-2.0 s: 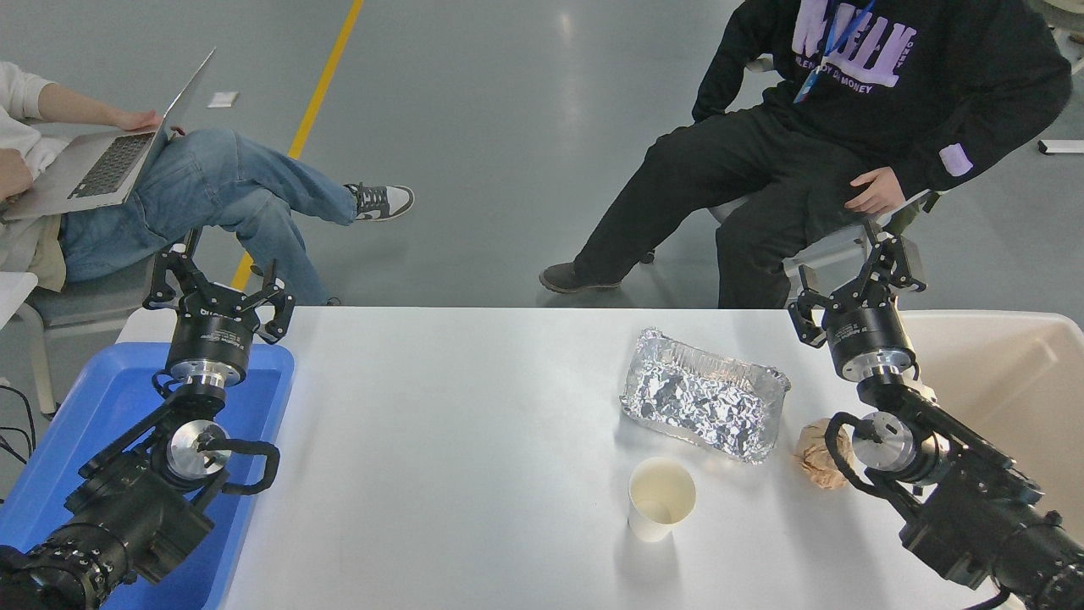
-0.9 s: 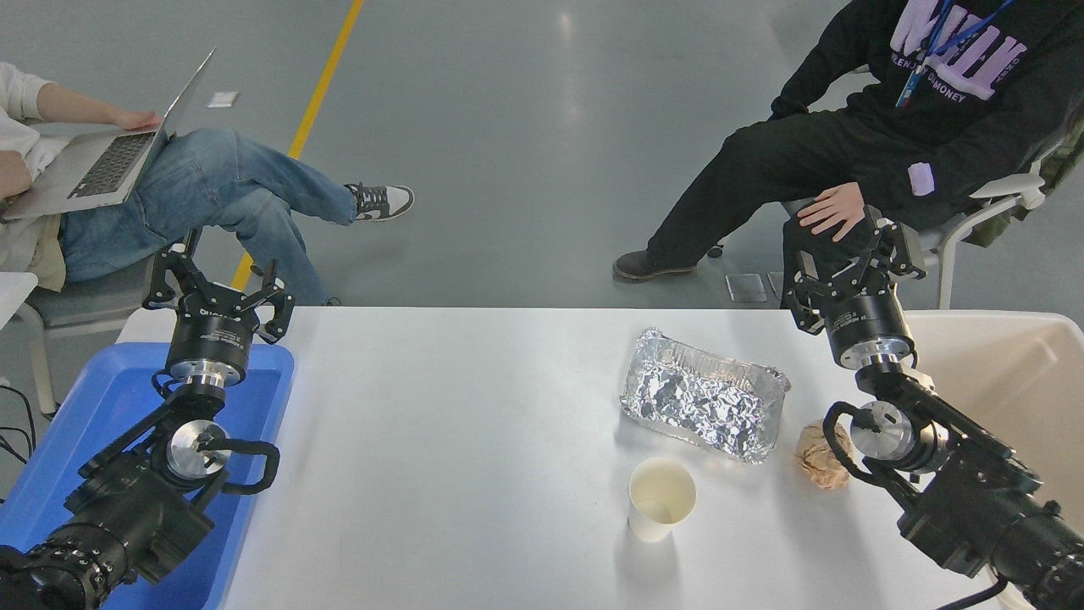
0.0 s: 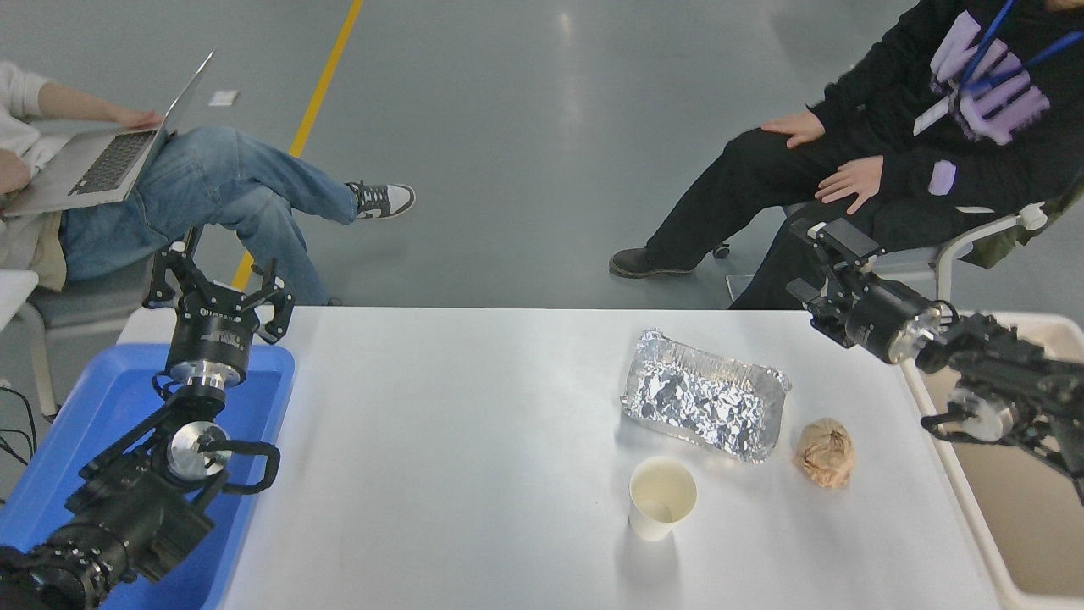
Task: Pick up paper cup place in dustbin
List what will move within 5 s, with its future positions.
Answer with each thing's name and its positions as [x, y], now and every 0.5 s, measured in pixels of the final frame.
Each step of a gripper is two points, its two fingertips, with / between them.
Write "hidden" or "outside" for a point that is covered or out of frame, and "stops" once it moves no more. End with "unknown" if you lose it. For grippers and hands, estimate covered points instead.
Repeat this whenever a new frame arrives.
white paper cup: [661, 500] [661, 500] [661, 500] [661, 500] [661, 500] [661, 500] [661, 500] [664, 502] [667, 500] [674, 485] [698, 407]
robot's right gripper: [789, 228]/[789, 283] [736, 280]/[781, 315] [741, 320]/[825, 331] [731, 342]/[824, 337] [725, 369]/[811, 367] [703, 455]/[778, 459] [671, 504]/[737, 505] [694, 507]/[694, 507] [698, 510]/[698, 510] [703, 497]/[703, 497] [729, 412]/[729, 412]

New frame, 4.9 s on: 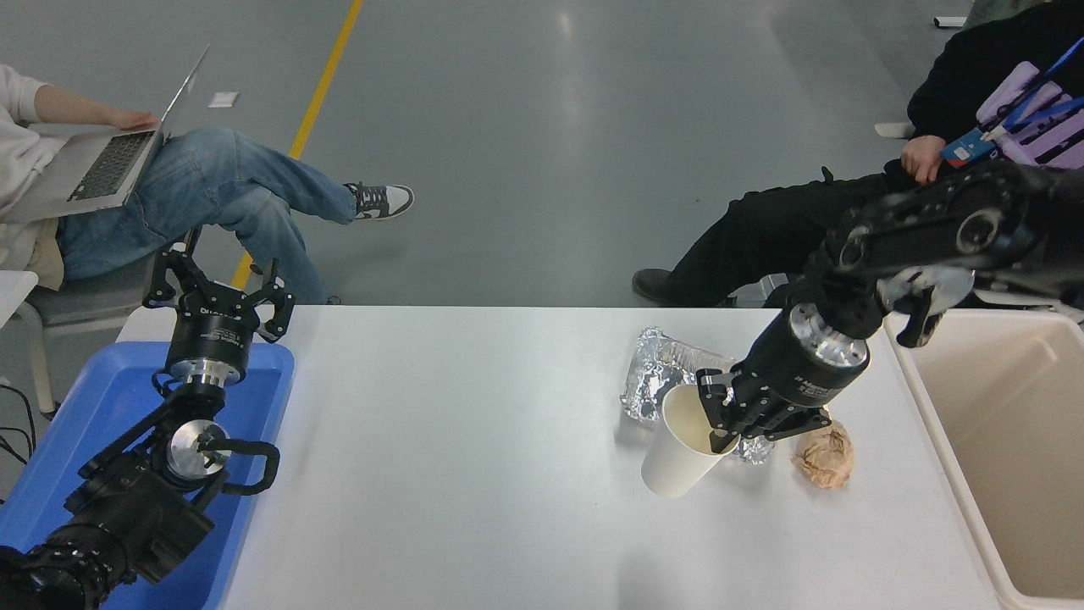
white paper cup: [688, 441] [730, 303] [796, 248] [945, 298] hidden hidden [1081, 407] [1077, 410] hidden hidden hidden
robot's right gripper: [724, 444]/[724, 444] [762, 309]/[762, 309] [814, 260]/[814, 260] [975, 298]/[975, 298] outside outside outside outside outside [1056, 377]/outside [989, 337]/outside

